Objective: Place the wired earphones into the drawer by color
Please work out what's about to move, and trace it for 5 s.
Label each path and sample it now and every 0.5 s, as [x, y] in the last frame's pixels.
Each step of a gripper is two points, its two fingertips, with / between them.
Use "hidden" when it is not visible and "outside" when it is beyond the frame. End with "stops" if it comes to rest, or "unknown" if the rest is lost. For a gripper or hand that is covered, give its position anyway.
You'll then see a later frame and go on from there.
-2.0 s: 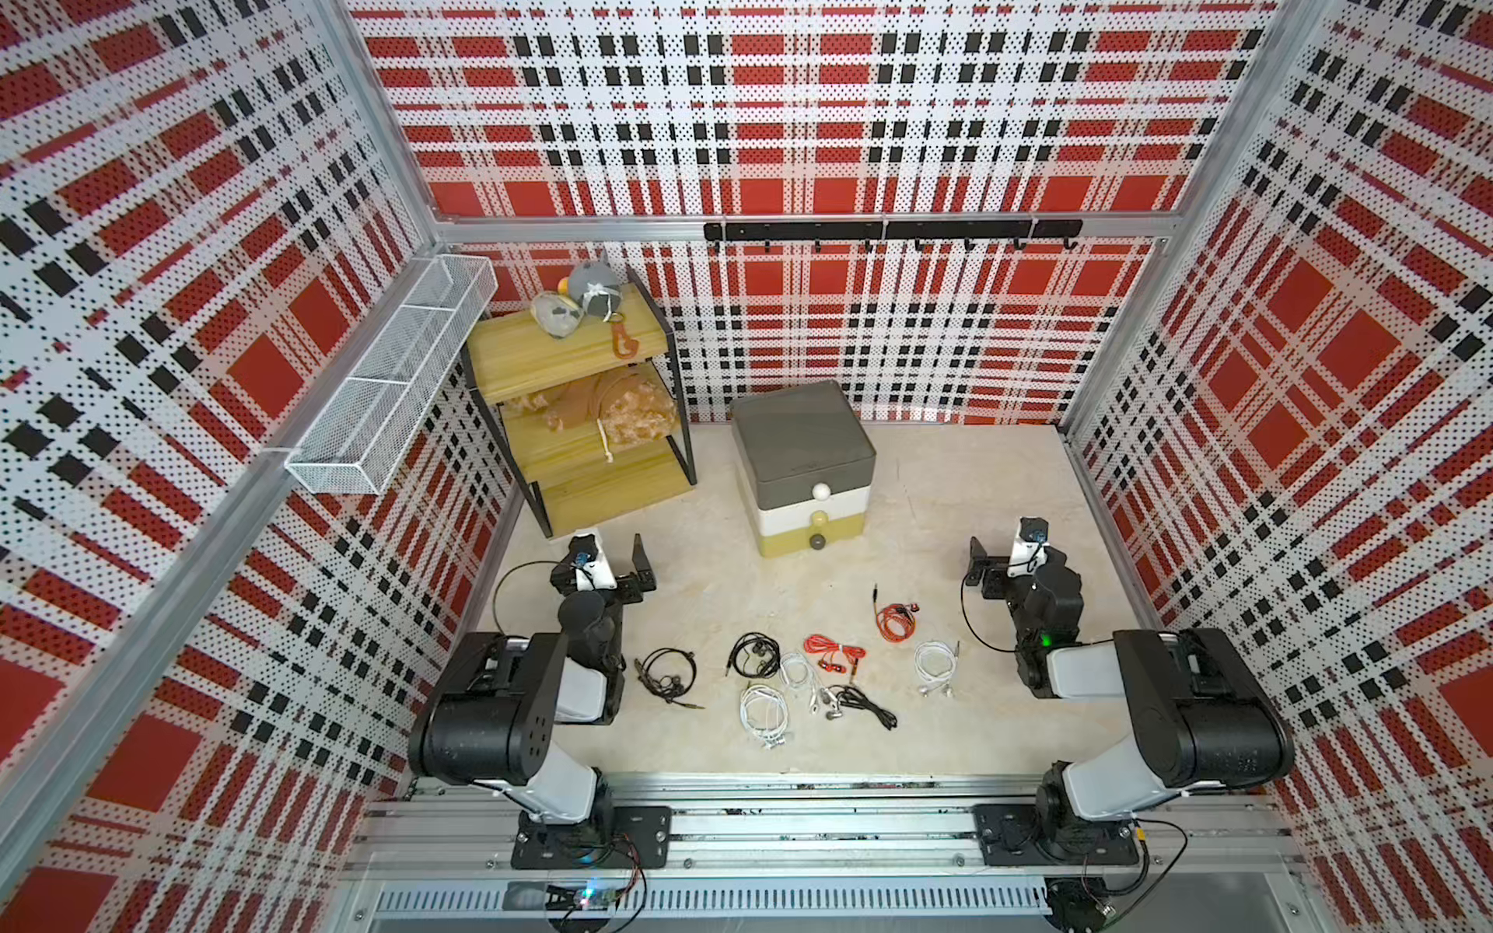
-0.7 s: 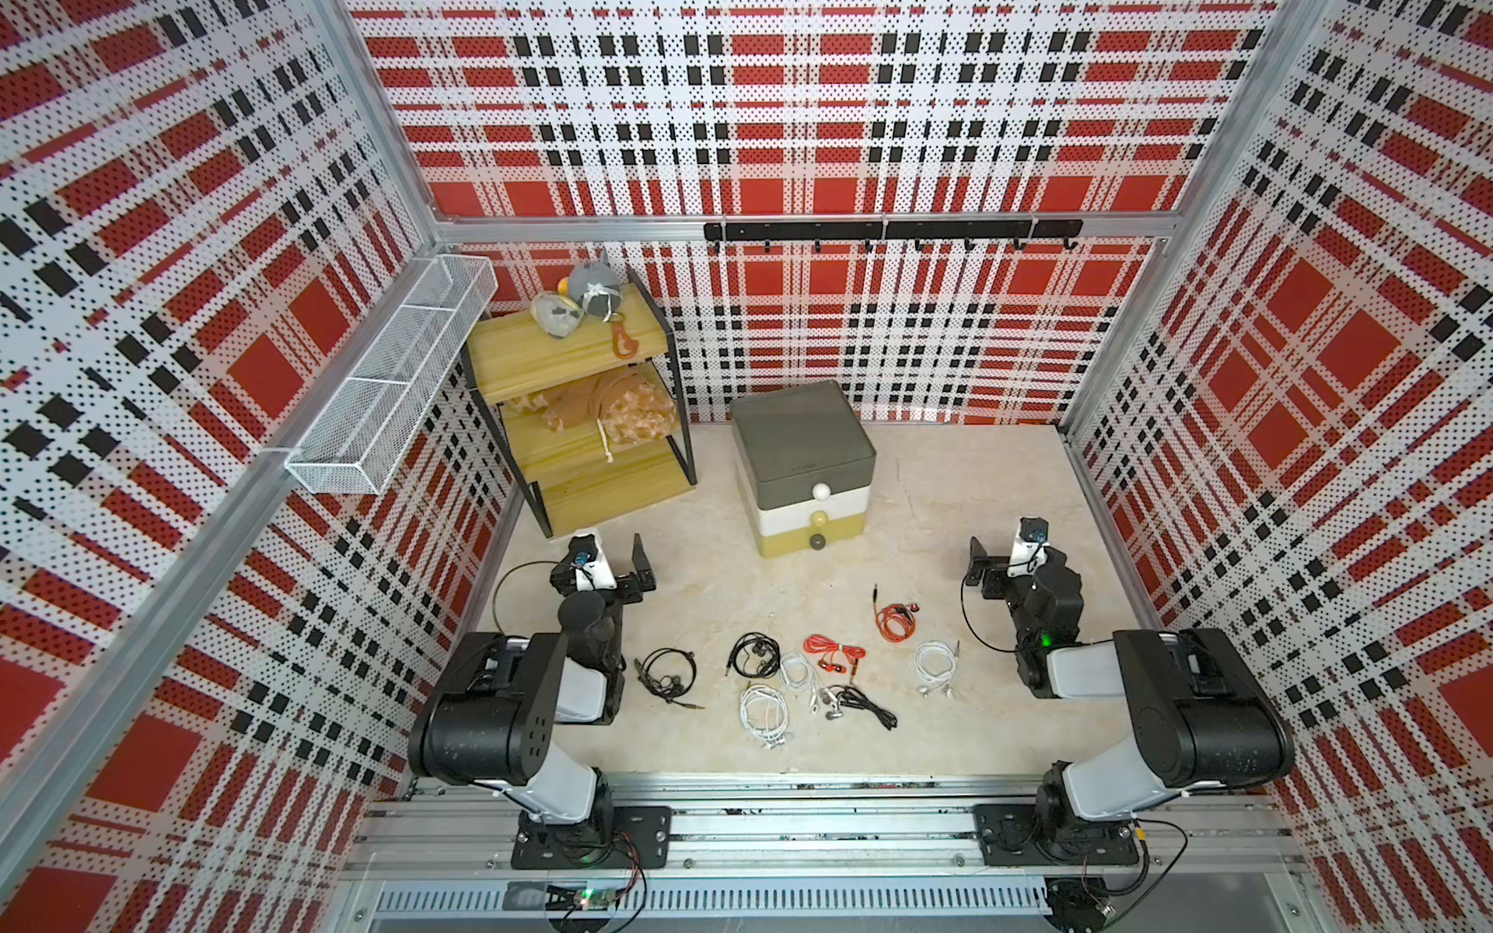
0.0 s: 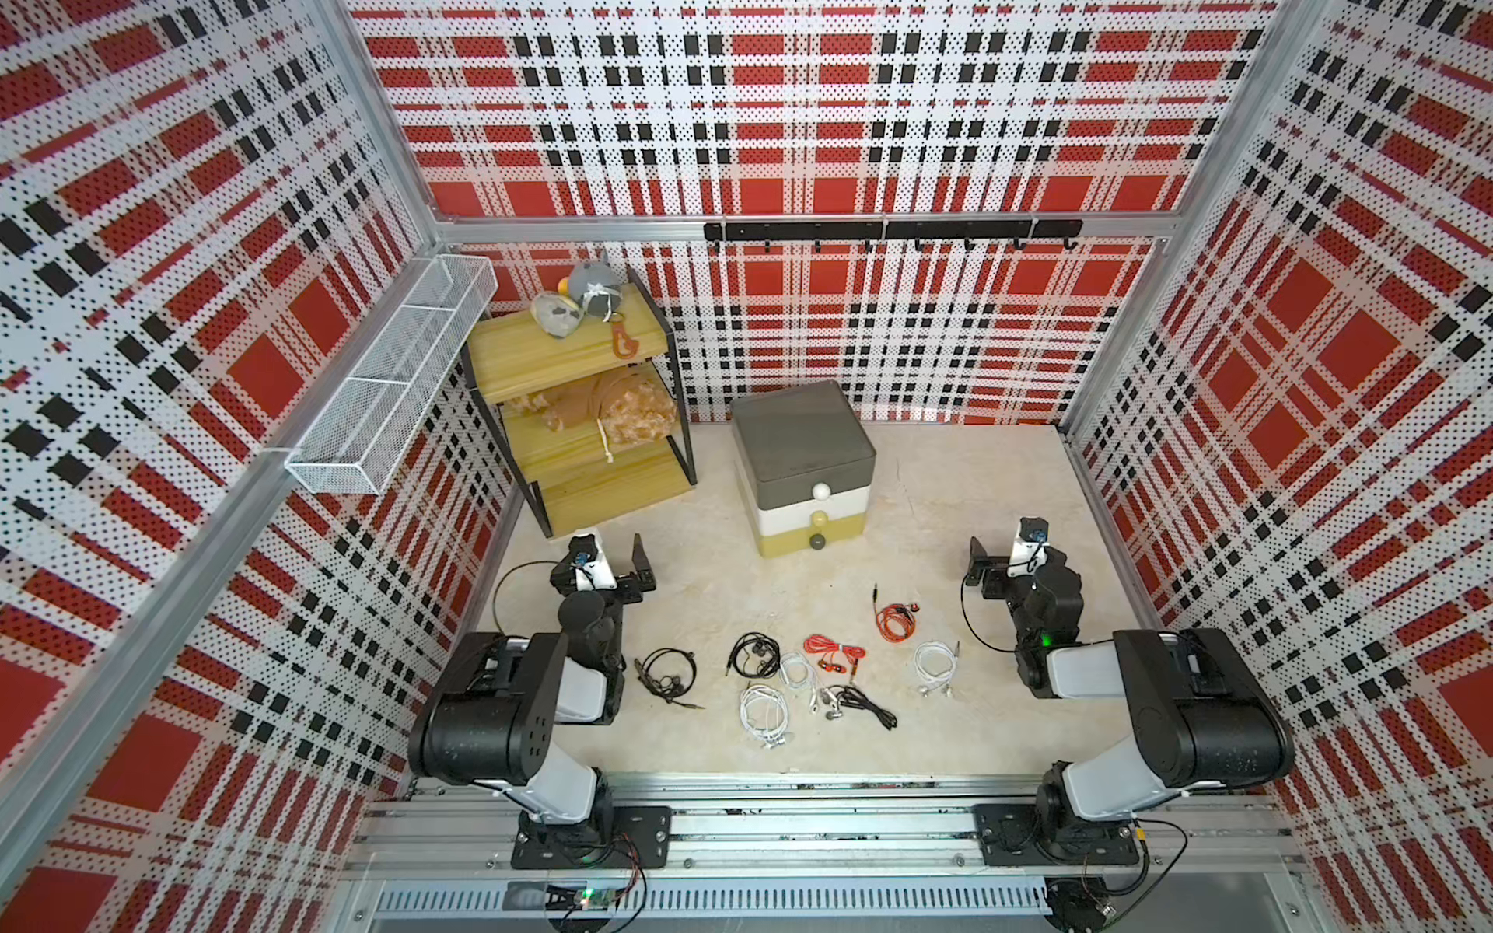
robot's left gripper: [578, 547]/[638, 539] [581, 537]/[644, 527] [571, 516]/[625, 494] [661, 537]/[711, 530] stops
robot's right gripper: [973, 540]/[1030, 541] [978, 508]/[1037, 511] [928, 504]/[979, 502] [831, 508]/[877, 499] [819, 491]/[859, 496] [810, 482]/[841, 488] [803, 482]/[828, 487] [810, 486]/[826, 490] [811, 487]/[826, 490] [818, 495]/[833, 498] [821, 510]/[836, 513]

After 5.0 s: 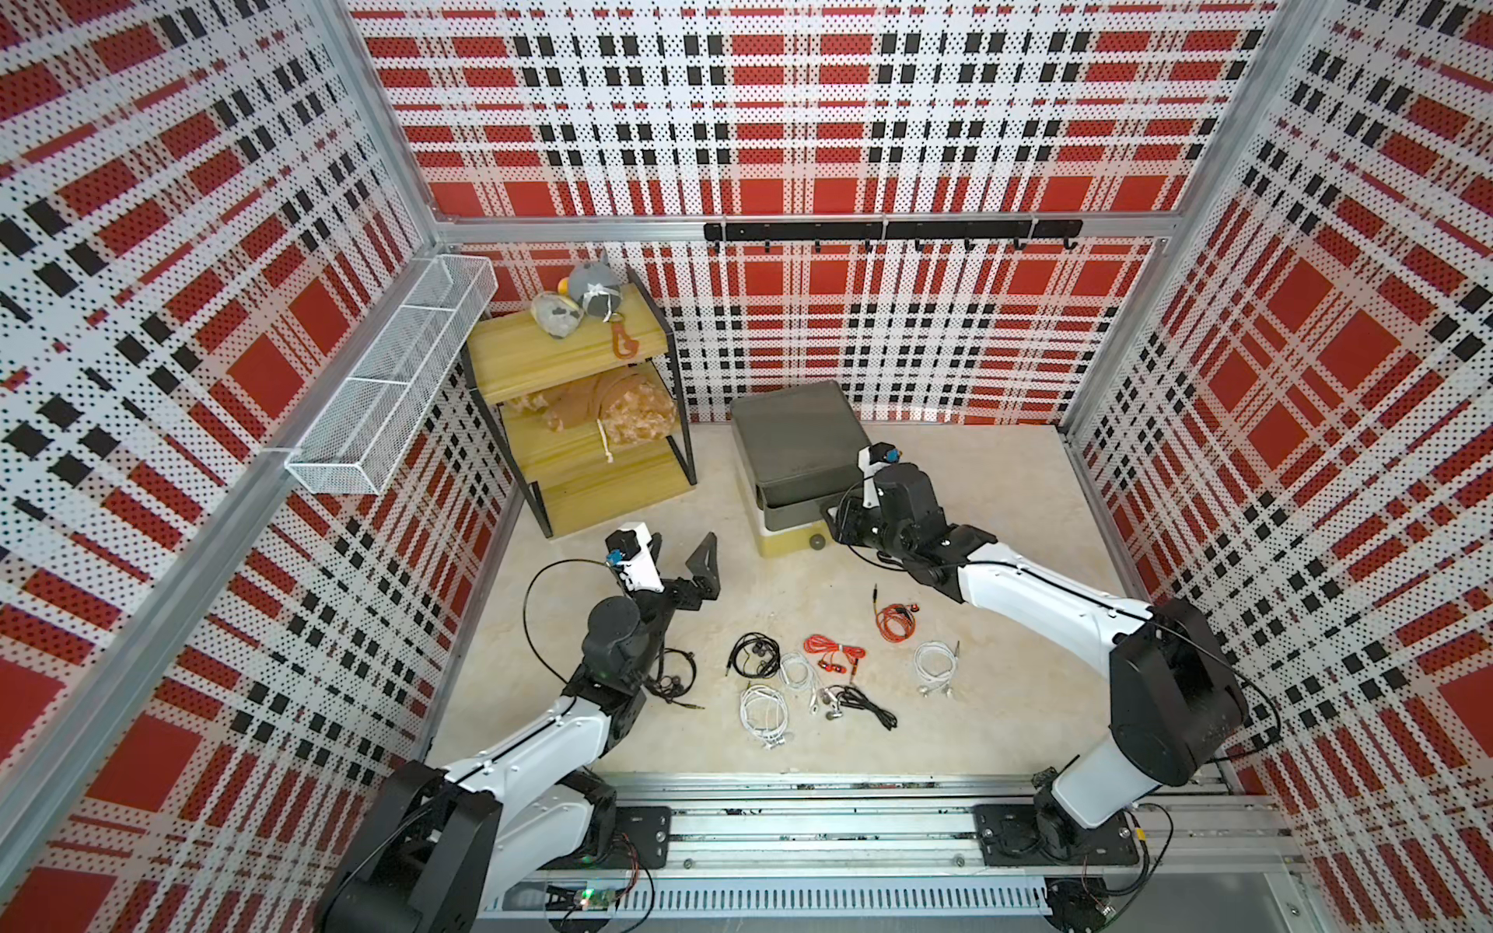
grey drawer with white knob: [814, 476] [821, 490] [828, 504] stops
coiled red earphones: [896, 618] [896, 618] [896, 618] [896, 618] [896, 618] [896, 618] [896, 618] [896, 618] [896, 618] [898, 611] [917, 579]
robot's left gripper: [661, 536]/[715, 538] [661, 537]/[715, 538] [664, 537]/[718, 539] [668, 538]/[722, 541] [678, 542]/[732, 548] [703, 545]/[756, 559] stops
robot's right gripper: [821, 510]/[836, 513] [825, 525]/[841, 527] [834, 539]/[849, 540] [833, 545]/[855, 546] [854, 569]/[898, 569] [891, 613]/[934, 616] [896, 629]/[923, 632] [902, 625]/[922, 627] [908, 624]/[913, 625] [916, 608]/[920, 609] [938, 577]/[942, 577]

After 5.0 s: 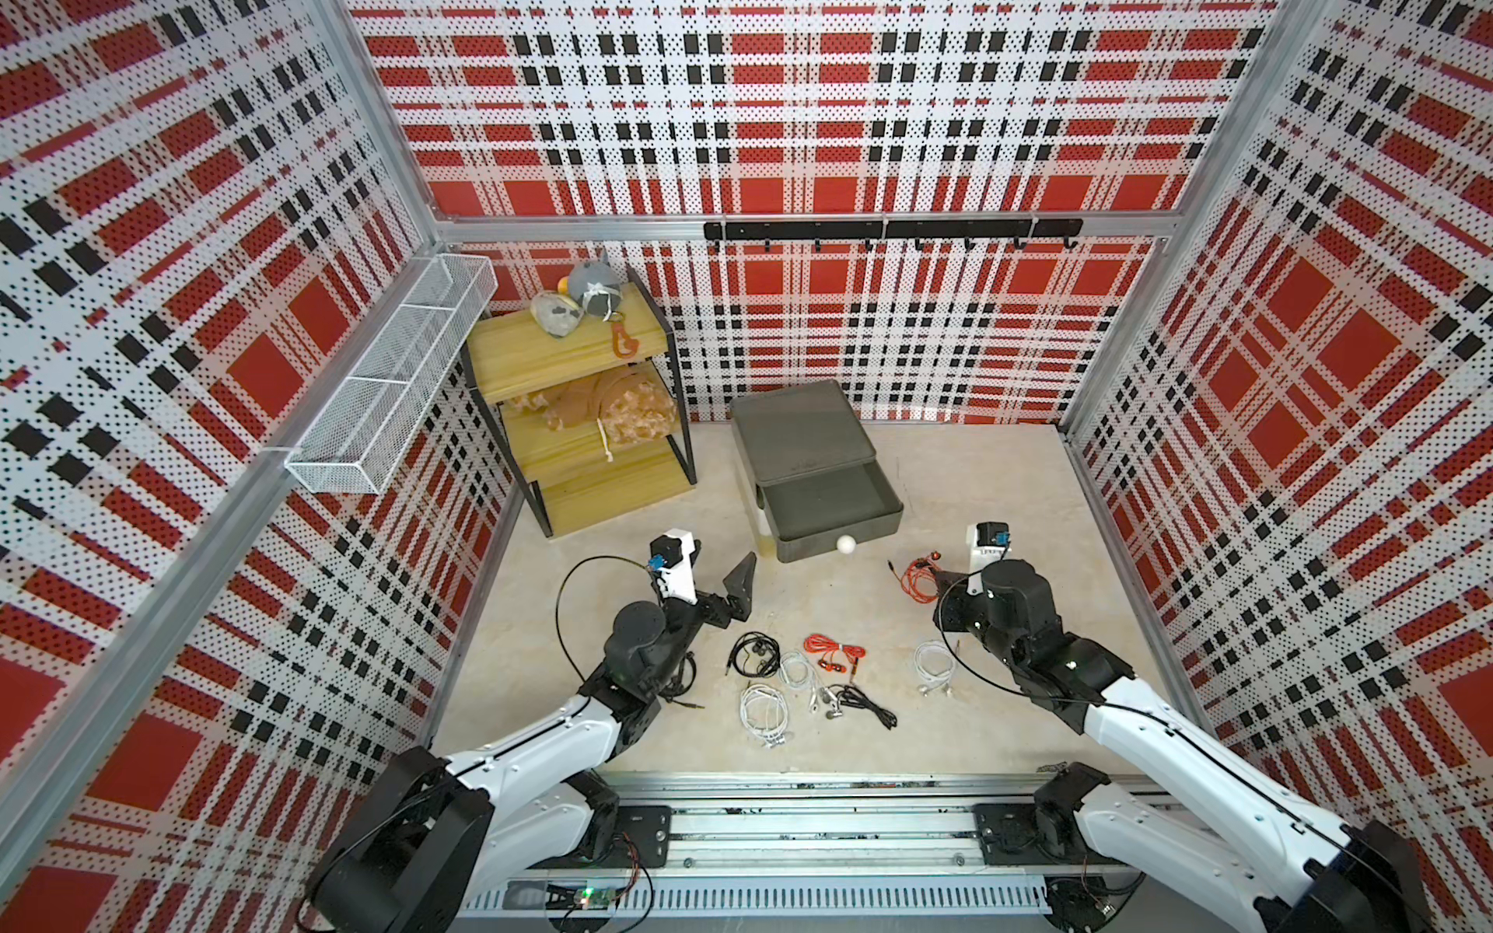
coiled red earphones: [917, 578] [912, 548] [859, 508] [835, 497] [825, 505] stops
robot's left gripper: [700, 545]/[755, 558] [701, 545]/[755, 558] [701, 545]/[756, 559] [701, 544]/[756, 558] [701, 544]/[756, 558] [700, 543]/[755, 558] [706, 545]/[761, 563] [739, 566]/[790, 593] [742, 574]/[795, 596] [727, 588]/[778, 604] [719, 591]/[770, 604]
robot's right gripper: [938, 577]/[942, 577] [935, 545]/[939, 545] [872, 502]/[875, 501] [846, 491]/[850, 490] [834, 488]/[838, 487] [822, 498]/[844, 494] [860, 529]/[894, 521] [882, 613]/[917, 600] [867, 653]/[896, 640] [848, 658]/[874, 646] [843, 659]/[865, 649]

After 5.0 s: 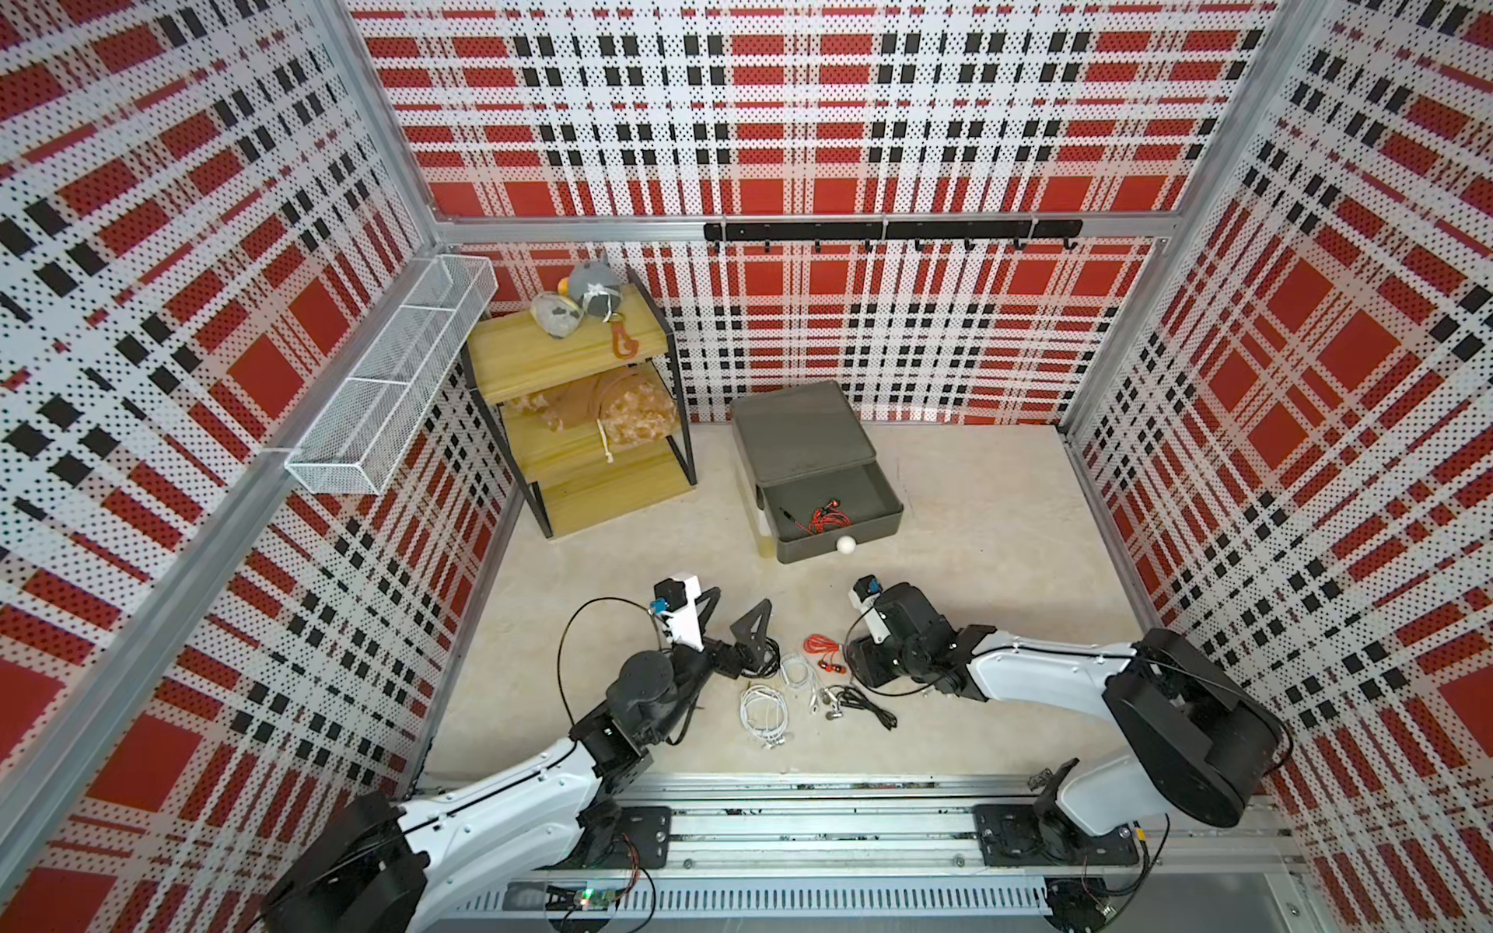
bundled red earphones: [833, 653] [834, 649] [837, 639] [854, 613] [865, 562] [828, 492] [813, 501] [807, 513] [807, 513] [805, 511] [798, 494]
robot's left gripper: [719, 591]/[770, 604] [717, 594]/[767, 606] [714, 595]/[764, 608] [713, 595]/[764, 607] [713, 597]/[764, 608] [715, 600]/[766, 611] [718, 595]/[769, 606] [735, 570]/[790, 579] [747, 556]/[802, 564] [741, 541]/[797, 547] [730, 526]/[786, 528]
robot's right gripper: [843, 659]/[865, 649] [846, 652]/[853, 649] [853, 642]/[858, 639] [870, 620]/[875, 618] [885, 572]/[890, 570] [849, 498]/[855, 495] [827, 507]/[850, 498] [854, 530]/[890, 518] [902, 568]/[946, 559] [918, 570]/[967, 562] [920, 570]/[968, 562]

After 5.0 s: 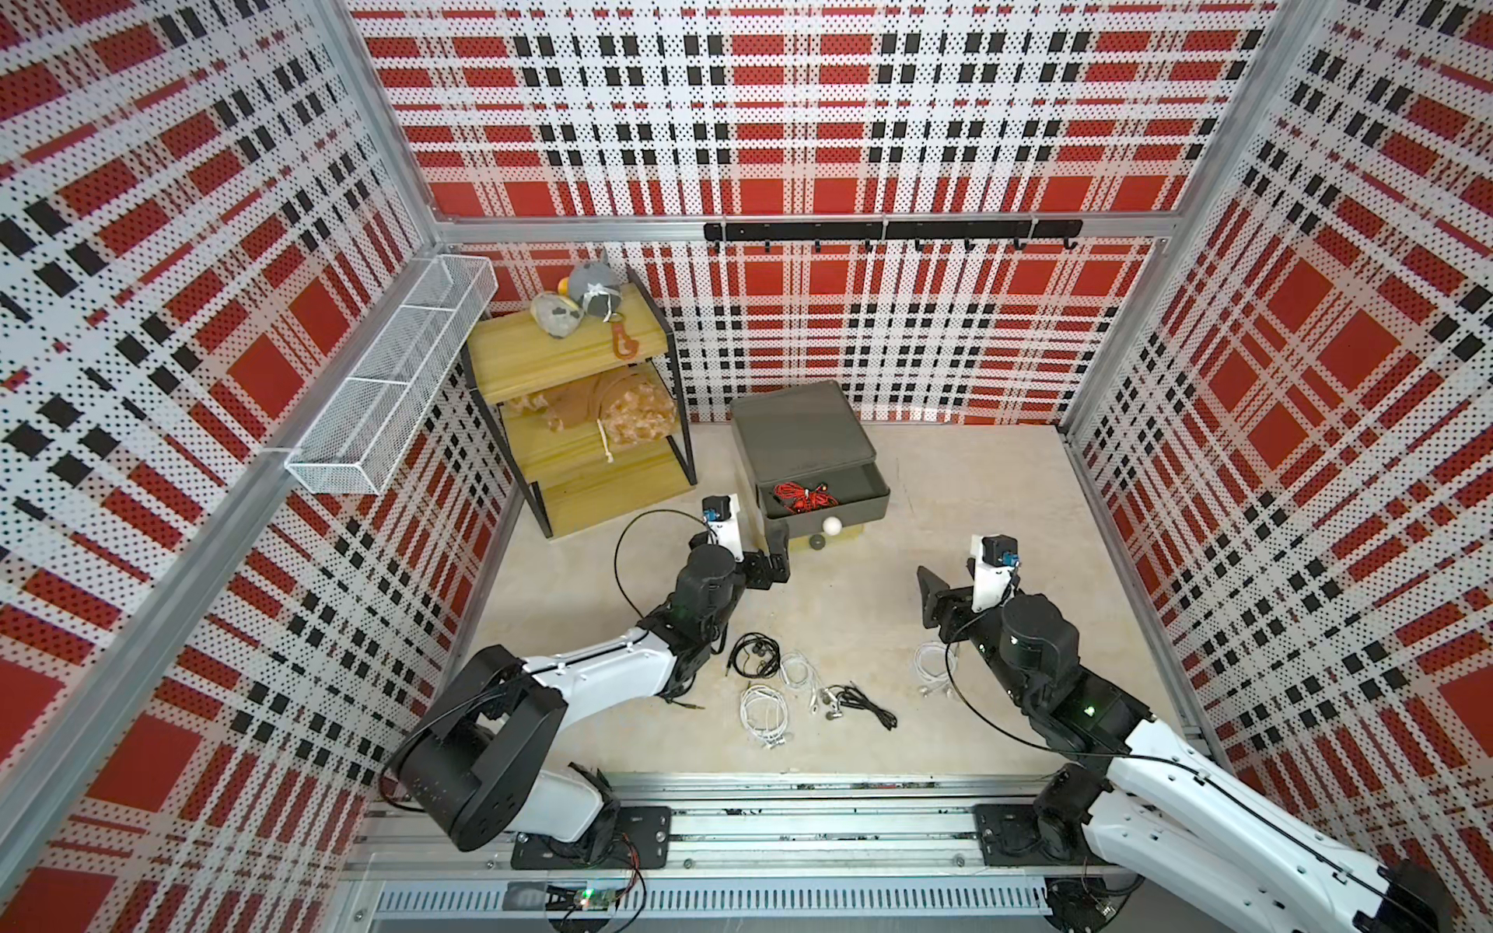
grey drawer with white knob: [819, 490] [812, 473] [809, 463] stops
robot's left gripper: [730, 526]/[786, 528] [728, 508]/[782, 507] [728, 498]/[783, 496] [729, 494]/[783, 490] [739, 504]/[793, 504] [732, 570]/[784, 580] [721, 581]/[772, 589] stops
robot's right gripper: [920, 570]/[968, 562] [920, 571]/[968, 564] [920, 571]/[968, 564] [920, 573]/[968, 567] [894, 576]/[938, 568] [850, 558]/[888, 553] [822, 539]/[855, 536] [816, 529]/[841, 529] [813, 518]/[834, 520] stops

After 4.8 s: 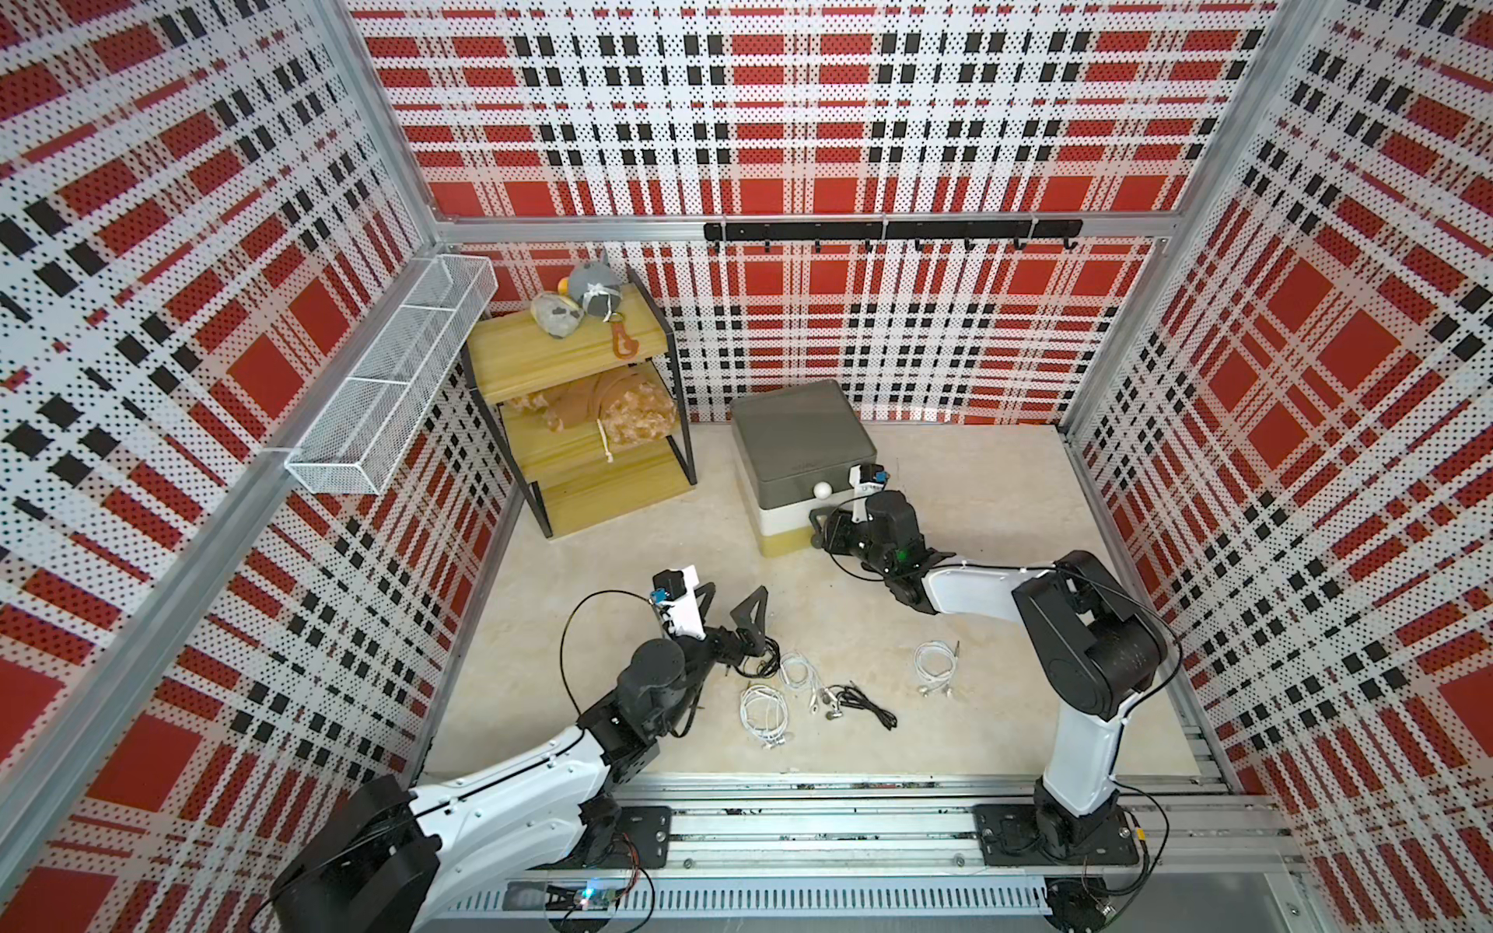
white drawer with yellow knob: [807, 487] [809, 494] [814, 507] [822, 523] [828, 533] stops
robot's left gripper: [714, 587]/[766, 592] [712, 587]/[763, 592] [710, 586]/[762, 591] [709, 585]/[760, 590] [707, 588]/[759, 591] [708, 604]/[760, 604] [707, 649]/[759, 646] [724, 690]/[769, 693] [729, 704]/[757, 705] [733, 711]/[750, 712] [743, 709]/[747, 709]
robot's right gripper: [811, 514]/[828, 516] [813, 516]/[827, 518] [822, 537]/[836, 538] [832, 563]/[847, 563] [839, 579]/[856, 578] [856, 588]/[903, 586] [910, 607]/[965, 612] [931, 616]/[987, 623] [940, 622]/[994, 631] stops

